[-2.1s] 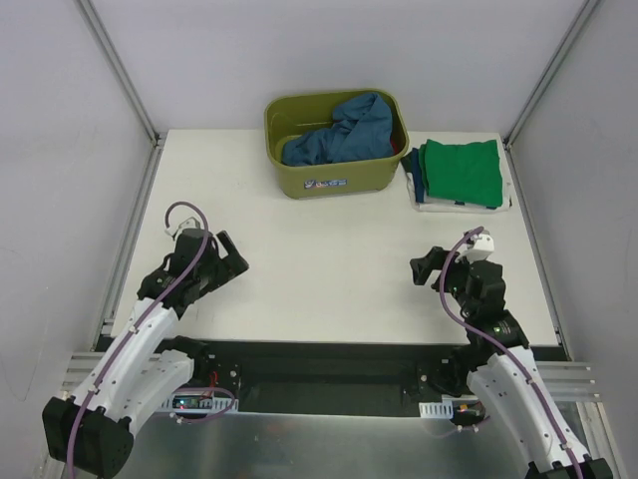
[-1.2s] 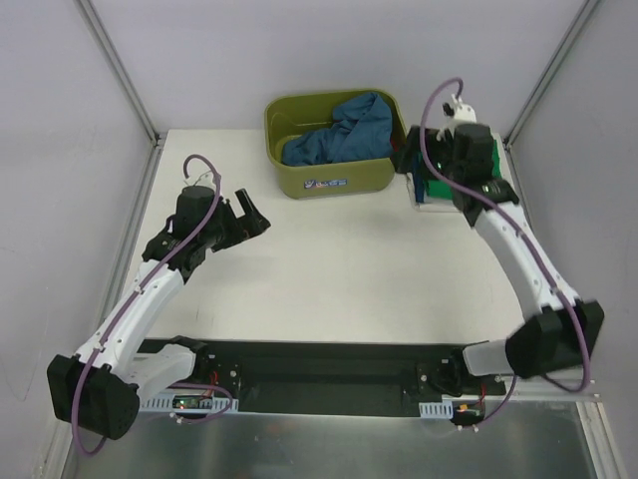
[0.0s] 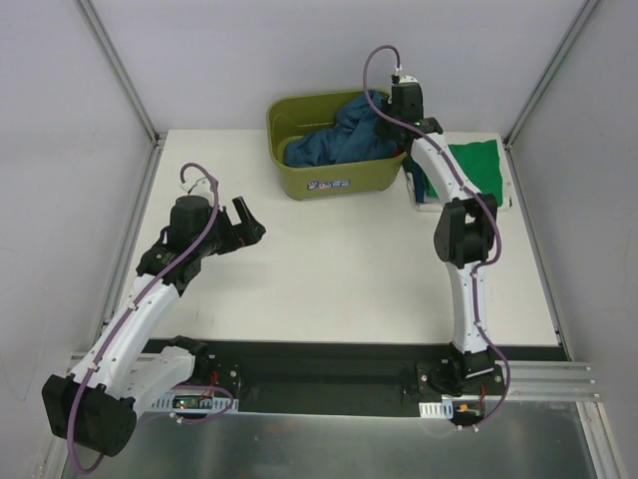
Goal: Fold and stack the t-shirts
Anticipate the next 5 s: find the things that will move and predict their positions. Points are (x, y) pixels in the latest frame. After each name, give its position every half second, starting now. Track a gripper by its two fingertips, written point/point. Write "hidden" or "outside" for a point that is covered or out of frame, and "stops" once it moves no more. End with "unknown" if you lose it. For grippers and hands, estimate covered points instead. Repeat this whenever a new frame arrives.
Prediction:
blue t-shirt: (349, 136) (336, 131) (323, 147) (336, 227) (377, 284) (377, 284) (374, 284) (335, 270) (323, 274) (352, 294) (356, 293)
robot's left gripper: (233, 237)/(263, 227) (231, 240)/(262, 231) (229, 241)/(260, 232) (227, 241)/(258, 232) (230, 249)/(260, 238) (223, 280)/(253, 264) (217, 282)/(246, 264) (210, 287)/(238, 267) (208, 289)/(236, 268) (217, 294)/(245, 273) (241, 278)/(265, 262)
robot's right gripper: (377, 129)/(377, 129) (352, 65)/(353, 65) (322, 72)/(322, 72) (390, 139)/(395, 138) (416, 239)/(454, 241) (304, 295)/(333, 278) (301, 297)/(319, 289) (284, 265)/(284, 265) (401, 219)/(401, 219) (430, 279)/(467, 285) (379, 274)/(411, 268)

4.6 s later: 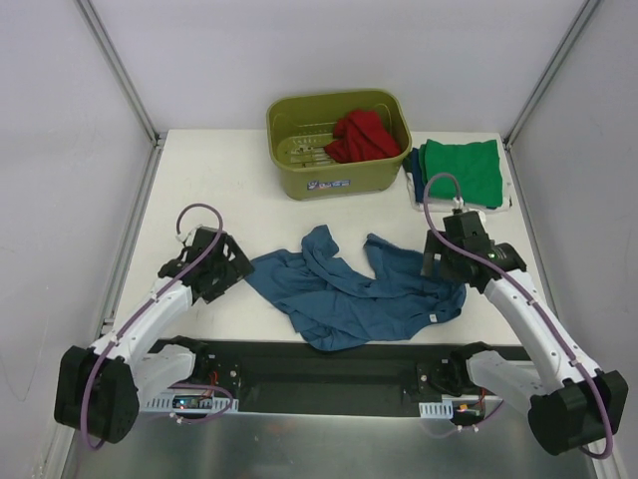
blue t-shirt: (356, 293) (356, 292) (354, 291) (347, 290) (339, 288) (331, 272) (337, 247) (347, 230) (338, 234) (320, 265) (334, 271)
robot's left gripper: (223, 290)/(251, 269) (245, 277)/(266, 263) (256, 268)/(256, 267) (240, 275)/(241, 274) (237, 276)/(238, 276) (217, 239)/(218, 238) (148, 202)/(149, 201) (146, 197)/(146, 196) (85, 228)/(85, 227) (161, 186)/(178, 173) (183, 243)/(215, 221)
robot's right gripper: (428, 269)/(465, 275) (358, 291)/(388, 278) (333, 307)/(360, 288) (361, 322)/(392, 308) (382, 324)/(384, 323) (424, 254)/(424, 254) (508, 191)/(508, 191) (492, 161)/(492, 161) (533, 196)/(533, 196) (437, 170)/(448, 171) (407, 227)/(443, 231)

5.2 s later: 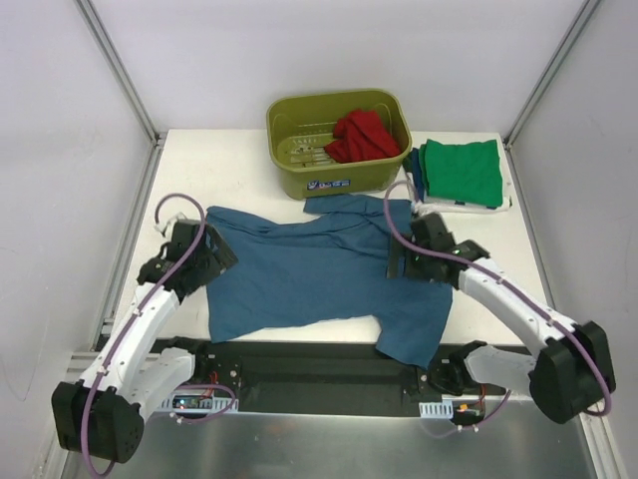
blue t-shirt: (334, 271) (332, 267) (329, 255) (327, 257) (327, 257) (327, 257) (327, 257) (327, 257) (327, 257) (327, 257) (321, 249)
robot's left gripper: (202, 279)/(232, 259) (221, 292)/(249, 272) (219, 261)/(246, 242) (190, 289)/(215, 262) (193, 312)/(203, 300) (201, 305)/(211, 294) (209, 294)/(210, 293) (210, 290)/(210, 290) (209, 292)/(210, 291) (209, 291)/(210, 291) (212, 273)/(213, 273)
robot's right gripper: (388, 272)/(421, 275) (376, 281)/(408, 285) (374, 252)/(404, 258) (399, 254)/(431, 263) (416, 268)/(449, 280) (416, 269)/(449, 280) (416, 273)/(450, 284) (404, 324)/(438, 331) (408, 330)/(426, 332) (414, 327)/(416, 327) (415, 282)/(415, 282)

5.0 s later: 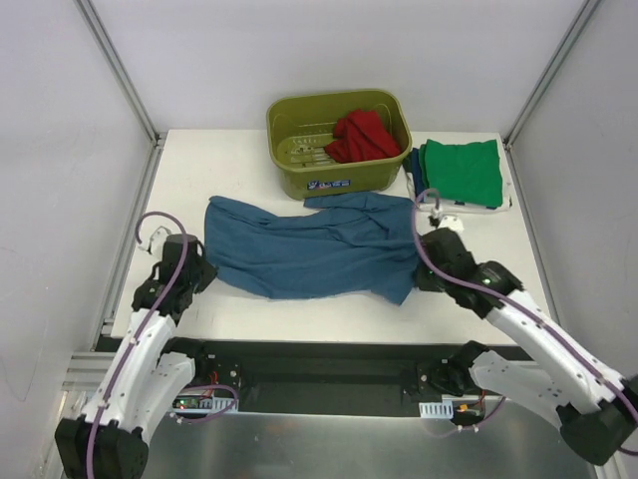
blue t-shirt: (320, 249) (329, 222) (356, 276) (331, 294) (336, 306) (337, 316) (338, 326) (338, 331) (338, 332) (338, 332) (336, 314)
robot's left gripper: (212, 268)/(212, 267) (170, 190)/(171, 190) (76, 201)/(76, 201) (191, 169)/(192, 169) (226, 230)/(226, 230) (222, 231)/(223, 231) (220, 265)/(220, 264) (208, 278)/(209, 277) (194, 292)/(221, 268) (228, 276)/(255, 256) (229, 275)/(256, 256)
robot's right gripper: (417, 275)/(417, 275) (497, 196)/(497, 196) outside (495, 139)/(495, 139) (423, 202)/(423, 202) (425, 209)/(425, 209) (434, 267)/(434, 267) (446, 307)/(448, 307) (422, 319)/(458, 328) (405, 277)/(438, 285) (395, 270)/(426, 278)

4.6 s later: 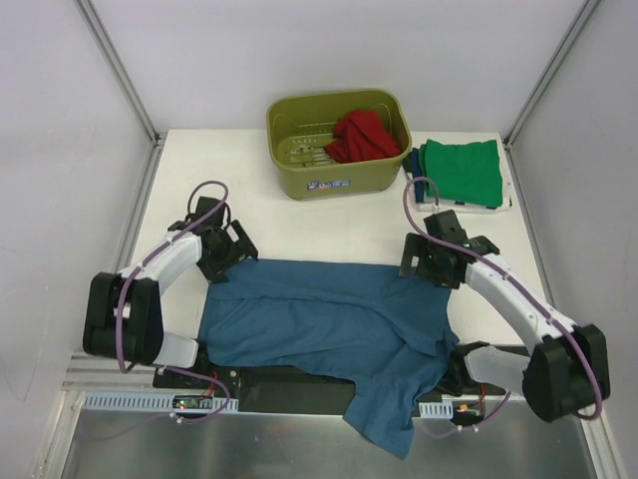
blue t-shirt: (338, 332) (335, 311) (332, 288) (329, 269) stops
robot's left gripper: (229, 278)/(256, 258) (228, 274)/(255, 254) (226, 251)/(250, 230) (220, 238)/(243, 217) (197, 246)/(222, 222) (196, 306)/(215, 281) (197, 314)/(208, 300) (198, 306)/(198, 306) (197, 297)/(197, 297) (199, 300)/(199, 300) (199, 302)/(199, 302)
robot's right gripper: (402, 275)/(435, 283) (394, 264)/(424, 273) (381, 221)/(408, 231) (380, 208)/(406, 218) (388, 207)/(418, 214) (397, 252)/(428, 258) (399, 250)/(430, 257) (399, 258)/(430, 264) (416, 251)/(447, 258) (379, 324)/(412, 317) (379, 364)/(408, 353)

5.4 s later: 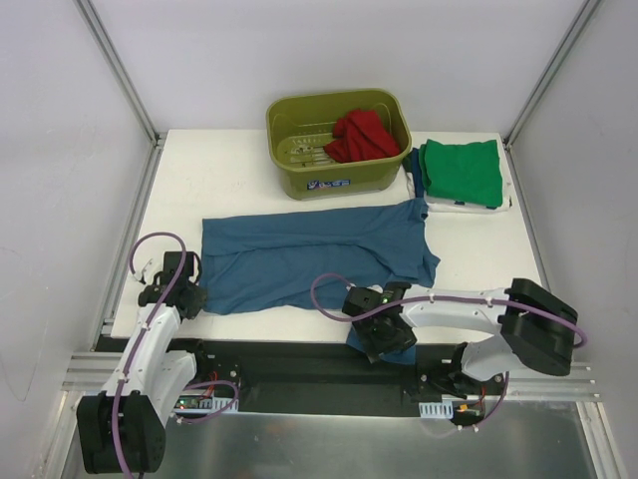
blue t-shirt: (328, 269) (328, 269) (329, 273) (328, 262) (328, 251) (324, 245) (324, 244) (324, 244) (324, 245) (326, 249) (329, 250)
robot's left gripper: (199, 304)/(199, 303) (198, 302)/(199, 301) (197, 302)/(197, 301) (200, 279)/(201, 278) (205, 256)/(205, 255) (197, 254)/(215, 232) (198, 246)/(219, 218) (226, 262)/(252, 240) (219, 264)/(244, 243) (211, 263)/(236, 241) (211, 262)/(236, 241)
robot's right gripper: (377, 361)/(400, 351) (386, 357)/(386, 357) (377, 363)/(377, 363) (401, 293)/(401, 293) (413, 244)/(413, 244) (402, 212)/(406, 209) (404, 222)/(435, 213) (413, 282)/(434, 280) (427, 281)/(431, 281) (453, 268)/(453, 268) (458, 275)/(461, 274)

